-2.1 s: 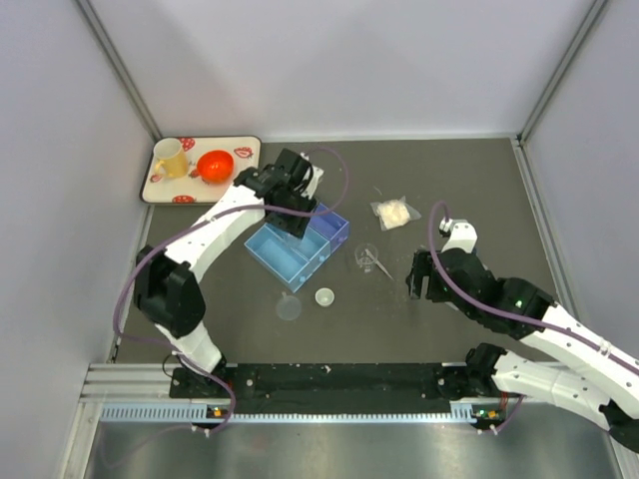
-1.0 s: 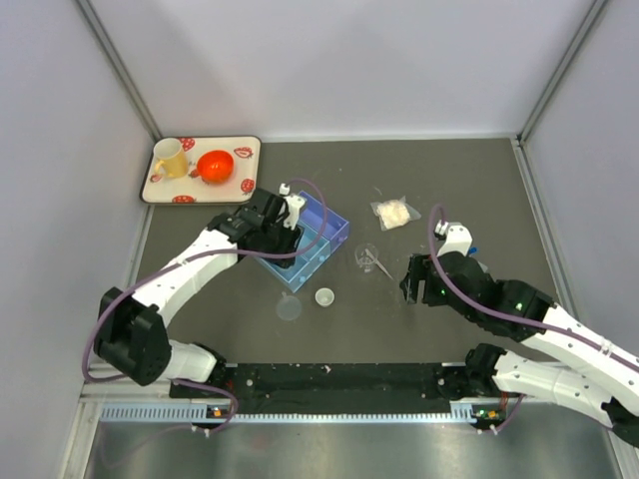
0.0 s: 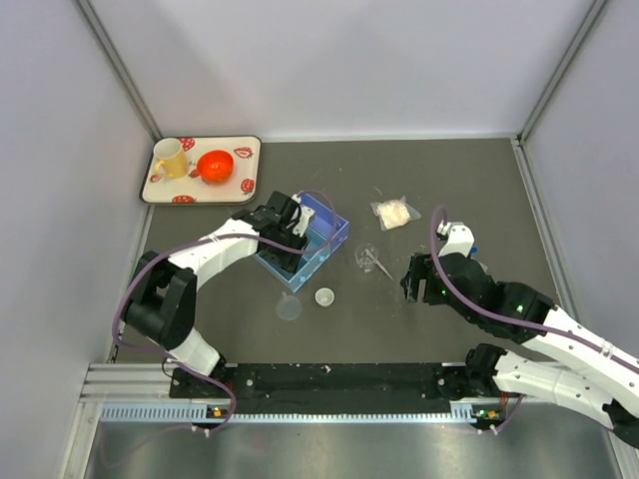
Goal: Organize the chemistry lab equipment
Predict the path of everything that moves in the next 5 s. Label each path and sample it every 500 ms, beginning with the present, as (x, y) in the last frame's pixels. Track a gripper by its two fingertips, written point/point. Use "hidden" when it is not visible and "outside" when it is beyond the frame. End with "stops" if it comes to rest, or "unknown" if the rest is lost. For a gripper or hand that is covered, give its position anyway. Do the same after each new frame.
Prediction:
clear glass beaker: (366, 256) (366, 256) (366, 256) (366, 256) (366, 256) (366, 256) (366, 256) (365, 256) (339, 234) (286, 229) (270, 236)
robot's left gripper: (279, 263)/(293, 271) (277, 262)/(294, 271) (277, 254)/(296, 264) (284, 216)/(305, 226) (341, 235)/(355, 242) (350, 245)/(362, 250) (356, 250)/(363, 252) (359, 251)/(359, 251) (331, 226)/(331, 226) (271, 227)/(271, 227) (253, 228)/(253, 228)
robot's right gripper: (403, 280)/(432, 278) (403, 280)/(432, 278) (403, 281)/(432, 279) (403, 282)/(432, 279) (410, 281)/(440, 279) (417, 283)/(447, 281) stops

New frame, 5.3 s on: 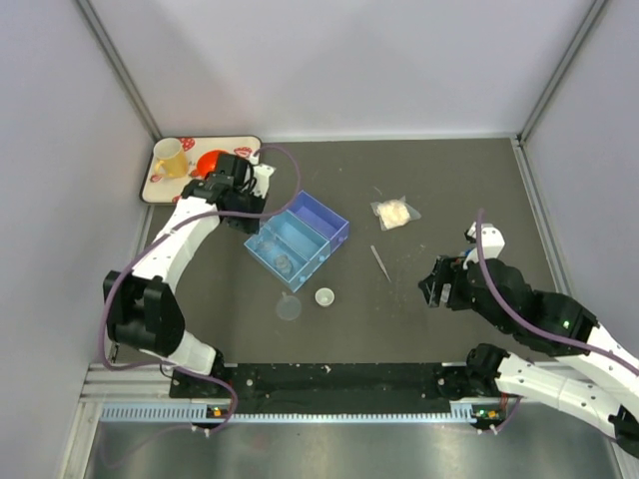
plastic bag of white material: (394, 214) (394, 214) (394, 214) (394, 214) (394, 214) (394, 214) (394, 214) (394, 214) (394, 214) (393, 211) (378, 203)
robot's left gripper: (256, 231)/(256, 231) (259, 244)/(259, 244) (264, 245)/(264, 245) (262, 245)/(266, 246) (253, 211)/(257, 212) (249, 204)/(263, 208) (261, 226)/(286, 240) (272, 241)/(293, 251) (269, 241)/(291, 250) (264, 243)/(288, 252) (262, 247)/(286, 256)
robot's right gripper: (421, 282)/(449, 279) (422, 285)/(450, 282) (422, 286)/(450, 284) (422, 286)/(451, 284) (419, 286)/(448, 283) (396, 266)/(431, 262) (385, 217)/(415, 219) (376, 201)/(403, 202) (380, 217)/(404, 216) (394, 214)/(394, 214) (377, 200)/(377, 200)

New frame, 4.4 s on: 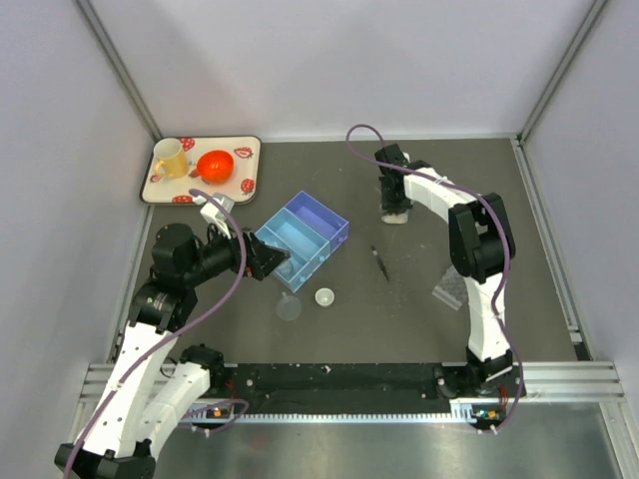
plastic bag of white material: (394, 213) (385, 203) (320, 209) (303, 237) (308, 243) hidden (309, 248) stops
robot's left gripper: (265, 243)/(288, 252) (263, 246)/(287, 255) (216, 243)/(251, 243) (197, 248)/(235, 244) (197, 249)/(234, 244) (199, 251)/(236, 246) (204, 250)/(241, 247) (233, 265)/(265, 263) (265, 284)/(295, 287) (275, 288)/(292, 289) (279, 292)/(290, 292)
robot's right gripper: (393, 214)/(394, 214) (384, 202)/(384, 202) (320, 210)/(320, 210) (300, 241)/(300, 241) (306, 246)/(306, 246) (308, 256)/(316, 250) (306, 251)/(319, 241) (331, 223)/(349, 213) (357, 258)/(373, 248) (361, 261)/(377, 252) (361, 262)/(377, 253)

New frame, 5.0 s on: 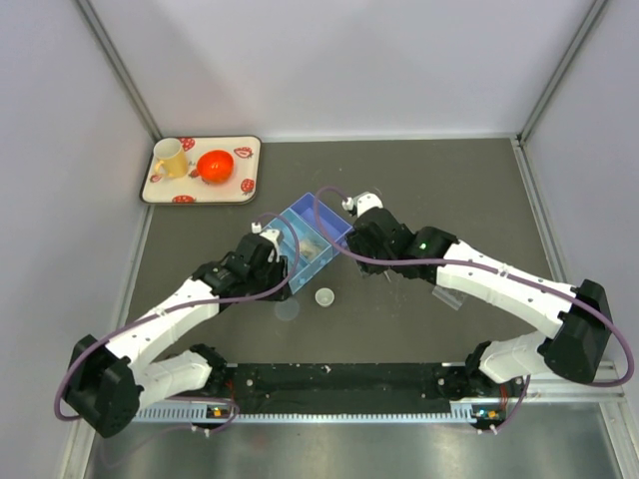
clear plastic funnel: (287, 307) (289, 306) (303, 297) (320, 289) (343, 283) (344, 283) (340, 263) (332, 229) (323, 201) (325, 215) (327, 224)
robot's left gripper: (278, 293)/(290, 294) (280, 295)/(284, 296) (279, 293)/(281, 293) (301, 278)/(302, 279) (319, 271)/(320, 272) (321, 273)/(321, 273) (307, 274)/(323, 281) (279, 272)/(302, 282) (274, 276)/(298, 288) stops
robot's right gripper: (360, 262)/(377, 253) (360, 264)/(377, 255) (364, 274)/(379, 266) (360, 289)/(370, 282) (353, 291)/(358, 287) (350, 286)/(350, 286) (344, 272)/(344, 272) (340, 239)/(340, 239) (324, 203)/(324, 203) (327, 219)/(327, 219) (323, 223)/(323, 223)

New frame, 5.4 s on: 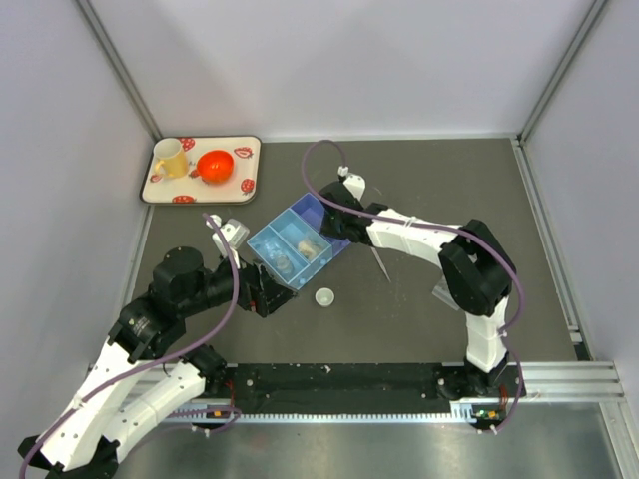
metal tweezers: (380, 263) (380, 263) (380, 263) (380, 263) (380, 263) (378, 263) (377, 257) (365, 230) (324, 210) (321, 220) (321, 225)
robot's left gripper: (274, 277)/(297, 291) (274, 277)/(297, 291) (269, 275)/(295, 287) (263, 273)/(292, 281) (266, 272)/(295, 279) (267, 271)/(296, 278) (266, 270)/(295, 278) (265, 271)/(294, 280) (261, 275)/(290, 285) stops
robot's right gripper: (324, 227)/(329, 229) (328, 224)/(334, 225) (360, 241)/(372, 240) (372, 264)/(383, 260) (372, 267)/(382, 264) (375, 266)/(384, 263) (377, 262)/(378, 262) (365, 217)/(366, 216) (321, 208)/(323, 208) (319, 223)/(320, 223) (316, 225)/(317, 224)

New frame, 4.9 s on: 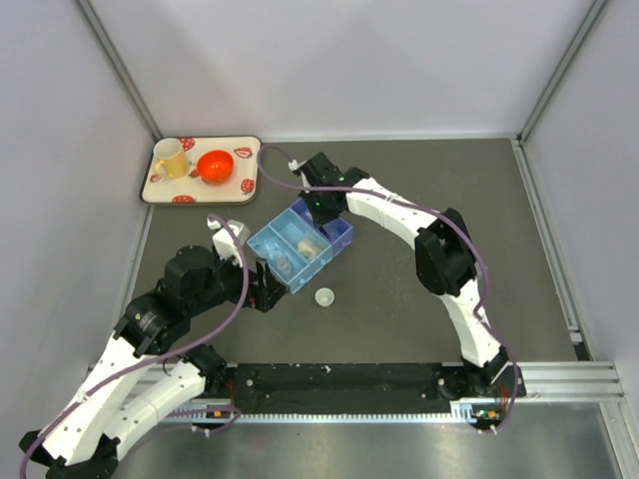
small white crucible: (324, 296) (324, 296) (324, 296) (325, 297) (326, 298) (326, 295) (301, 229) (291, 229) stops
robot's left gripper: (259, 276)/(288, 287) (258, 276)/(288, 287) (258, 276)/(288, 286) (255, 275)/(285, 285) (248, 276)/(279, 286) (241, 276)/(273, 286) stops
robot's right gripper: (317, 225)/(318, 225) (313, 225)/(319, 221) (324, 249)/(331, 243) (339, 290)/(346, 285) (331, 297)/(338, 292) (333, 292)/(333, 292) (309, 225)/(309, 225) (298, 226)/(298, 226) (295, 230)/(295, 230) (293, 230)/(299, 228) (294, 201)/(308, 197)

